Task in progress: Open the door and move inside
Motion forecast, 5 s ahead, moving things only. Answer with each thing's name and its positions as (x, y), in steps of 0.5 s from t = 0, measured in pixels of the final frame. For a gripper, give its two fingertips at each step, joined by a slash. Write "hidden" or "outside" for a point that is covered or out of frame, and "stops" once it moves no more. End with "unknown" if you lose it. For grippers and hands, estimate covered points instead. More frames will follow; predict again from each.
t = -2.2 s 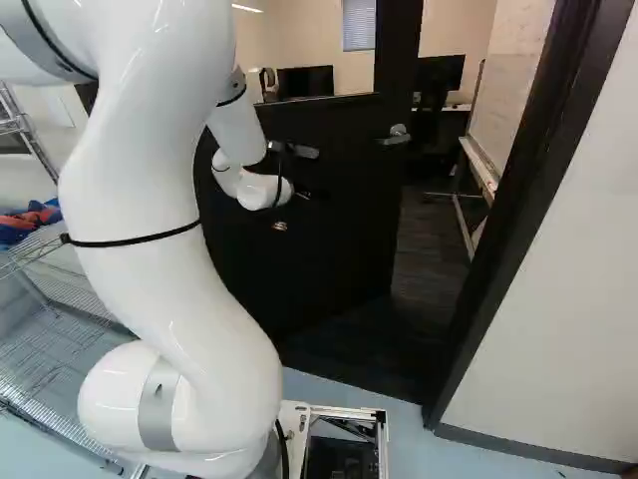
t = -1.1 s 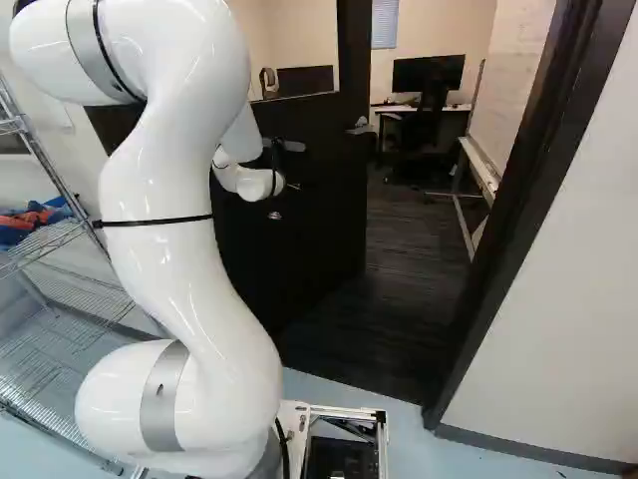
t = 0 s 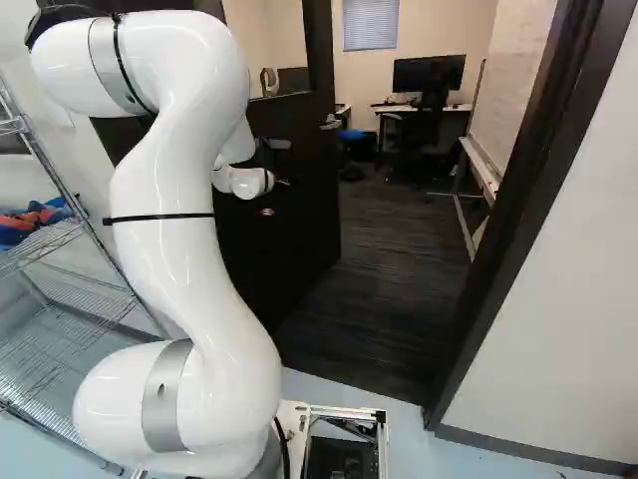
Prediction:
dark door with glass window: (257, 153) (251, 151) (242, 150) (235, 149) stops
black two-finger gripper: (289, 173)/(252, 169) (284, 170)/(249, 167) (280, 168)/(245, 166) (278, 168)/(243, 166) (280, 168)/(245, 166) (287, 170)/(251, 168) (296, 174)/(257, 172) (304, 178)/(262, 176) (311, 183)/(266, 181) (318, 187)/(269, 185) (322, 191)/(270, 189)

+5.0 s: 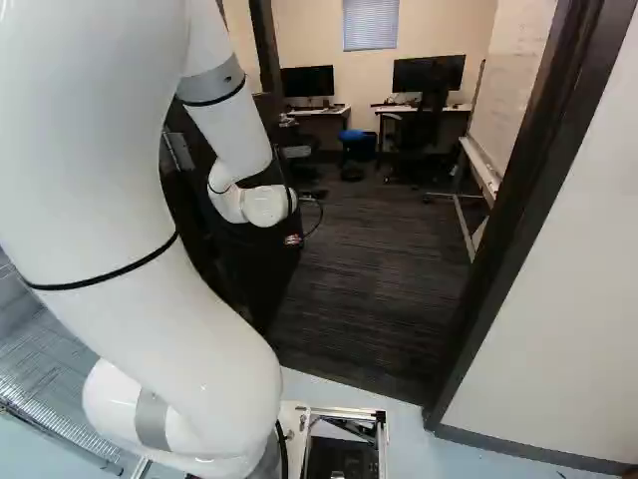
dark door with glass window: (232, 149) (232, 149) (232, 149) (232, 149) (232, 149) (232, 149) (221, 152) (193, 159) (169, 168) (148, 177) (129, 188)
black two-finger gripper: (322, 191)/(270, 189) (321, 197)/(265, 195) (319, 205)/(259, 203) (317, 215)/(250, 213) (317, 221)/(246, 219) stops

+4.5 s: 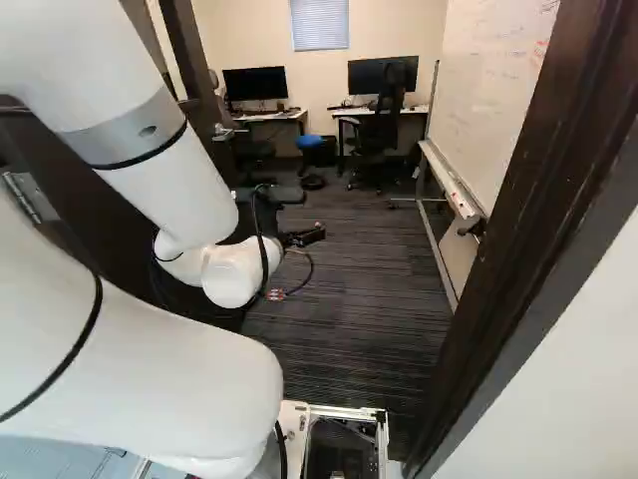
dark door with glass window: (148, 177) (129, 188) (114, 202) (102, 218) (93, 232) (83, 249) (70, 264) (56, 283) (40, 322) (33, 373) (36, 414)

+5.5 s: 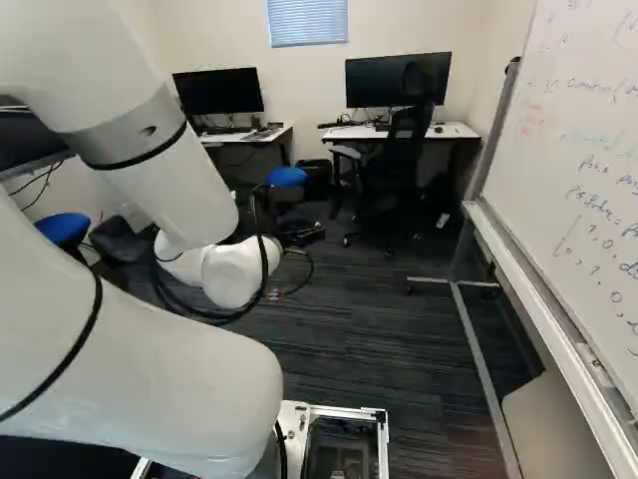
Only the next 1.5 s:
dark door with glass window: (40, 439) (40, 450) (40, 459) (40, 459)

